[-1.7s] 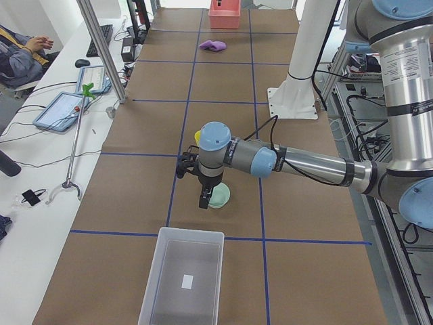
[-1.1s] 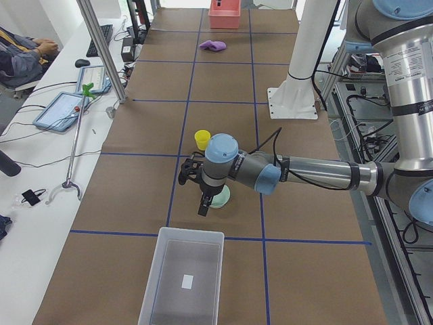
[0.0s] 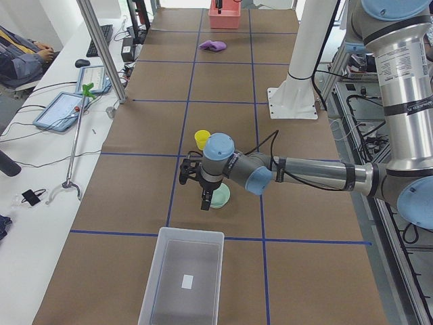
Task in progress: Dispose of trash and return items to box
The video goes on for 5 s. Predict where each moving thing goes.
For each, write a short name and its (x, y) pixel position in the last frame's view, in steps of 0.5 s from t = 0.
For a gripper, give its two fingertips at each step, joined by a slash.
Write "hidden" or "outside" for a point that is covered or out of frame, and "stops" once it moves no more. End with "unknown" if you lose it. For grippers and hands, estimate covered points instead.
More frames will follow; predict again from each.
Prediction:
pale green bowl: (216, 195) (216, 195) (216, 195) (215, 194) (212, 188) (209, 183) (192, 211) (180, 239) (181, 252) (182, 266) (184, 270)
robot's left gripper: (204, 206)/(208, 186) (211, 191)/(212, 174) (215, 190)/(216, 174) (213, 187)/(213, 173) (215, 180)/(214, 178) (214, 168)/(213, 167) (193, 194)/(194, 194) (184, 242)/(185, 241) (186, 255)/(186, 254) stops
robot's right gripper: (219, 17)/(217, 12) (218, 19)/(216, 14) (218, 19)/(216, 14) (218, 19)/(216, 14) (218, 20)/(216, 15) (217, 21)/(215, 16) (216, 21)/(214, 16) (214, 29)/(213, 24) (214, 39)/(213, 33) (212, 45)/(212, 39) (210, 49)/(210, 43)

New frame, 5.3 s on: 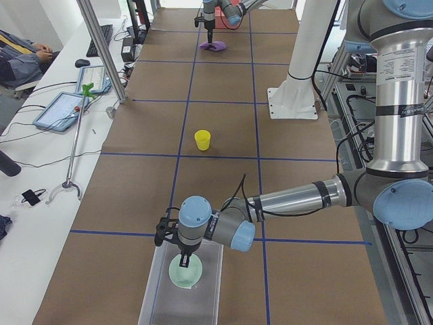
yellow cup: (202, 140) (202, 140) (202, 140) (202, 140) (202, 140) (202, 140) (202, 140) (202, 140) (199, 152) (195, 170) (190, 187)
purple cloth: (212, 45) (212, 45) (212, 45) (214, 36) (216, 17) (218, 2) hidden hidden hidden hidden hidden
robot's left gripper: (183, 259)/(185, 250) (180, 237)/(182, 214) (183, 204)/(183, 184) (188, 174)/(185, 157) (194, 152)/(190, 137) (199, 148)/(195, 134) (201, 149)/(198, 135) (206, 153)/(203, 141) (207, 145)/(207, 144) (194, 138)/(194, 138) (188, 187)/(188, 187)
robot's right gripper: (211, 50)/(211, 44) (211, 49)/(212, 48) (211, 45)/(211, 45) (209, 27)/(209, 27) (211, 3)/(211, 3) outside outside outside outside (217, 2)/outside (212, 10)/(211, 6)

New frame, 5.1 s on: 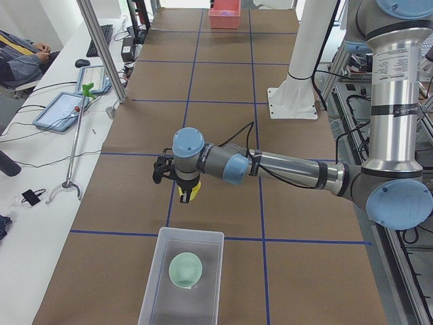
yellow cup: (189, 190) hidden hidden hidden hidden hidden hidden (196, 303) stops
robot's left gripper: (187, 196)/(187, 195) (186, 261)/(187, 260) (193, 295)/(193, 294) (196, 304)/(196, 303) (194, 310)/(194, 309) (194, 313)/(195, 311) (187, 319)/(191, 298) (168, 310)/(175, 284) (156, 261)/(162, 235) (171, 196)/(174, 174) (181, 181)/(182, 160)
robot's right gripper: (212, 11)/(211, 6) (212, 16)/(211, 12) stops

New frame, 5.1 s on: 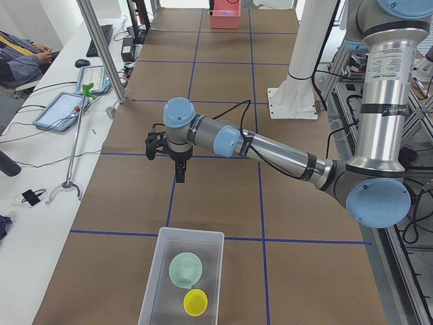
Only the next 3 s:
robot's left gripper: (182, 181)/(183, 160) (184, 189)/(187, 168) stops

